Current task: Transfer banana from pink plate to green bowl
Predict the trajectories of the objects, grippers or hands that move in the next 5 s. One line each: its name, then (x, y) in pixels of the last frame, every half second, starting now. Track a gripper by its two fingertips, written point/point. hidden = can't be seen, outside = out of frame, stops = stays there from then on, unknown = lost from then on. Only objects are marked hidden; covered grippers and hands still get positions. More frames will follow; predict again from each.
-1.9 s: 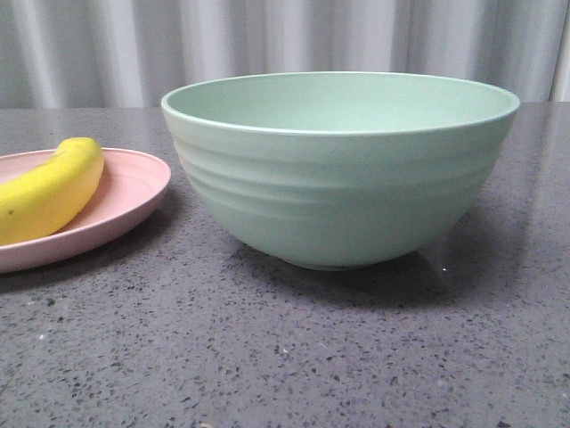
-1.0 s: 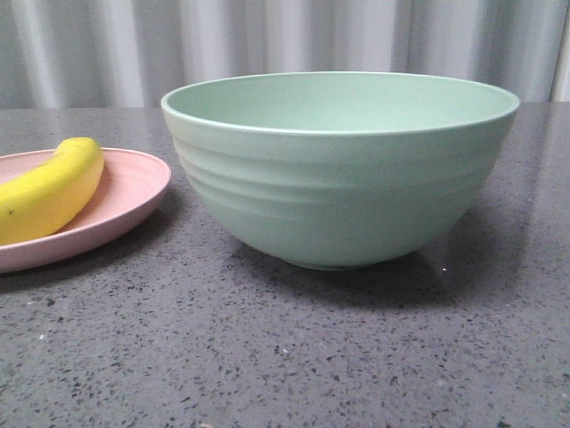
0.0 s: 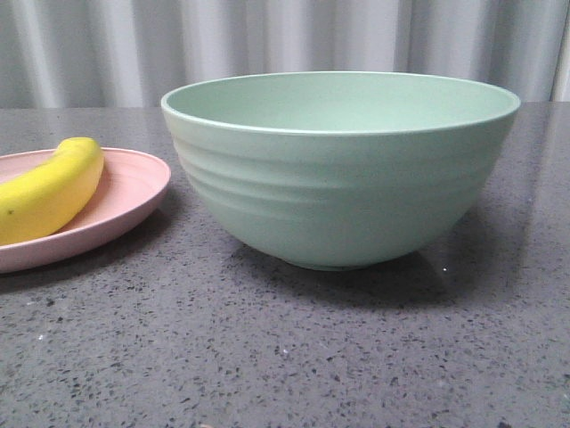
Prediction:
yellow banana: (39, 195) (39, 195) (39, 195) (39, 195) (39, 195) (39, 195) (38, 195) (38, 180) (70, 102) (102, 23) (131, 23)
left gripper: outside outside outside outside outside outside (43, 180)/(44, 144) (74, 206)/(47, 137) (144, 114)/(113, 75) (213, 22)/(178, 12) (248, 22)/(209, 10)

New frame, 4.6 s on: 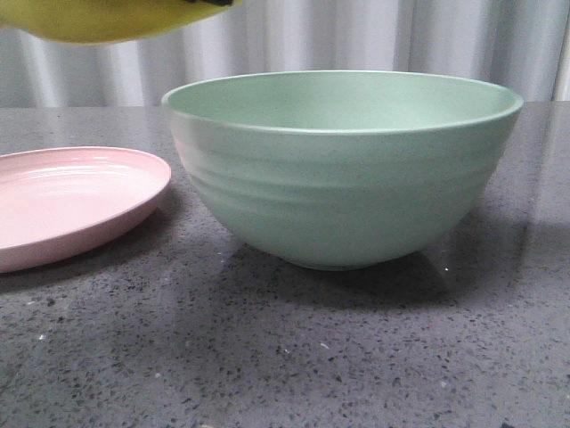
yellow banana: (109, 7) (137, 26) (165, 46) (176, 45) (265, 52) (321, 77) (368, 91) (399, 101) (413, 118) stops
left gripper: (227, 4)/(191, 0) (253, 27)/(214, 13) (278, 50)/(236, 26) (289, 6)/(248, 2) outside outside outside outside outside outside outside
right gripper: outside outside (321, 42)/(328, 18) (316, 33)/(324, 9) outside (394, 13)/(385, 0) (410, 11)/(398, 0) outside outside outside outside

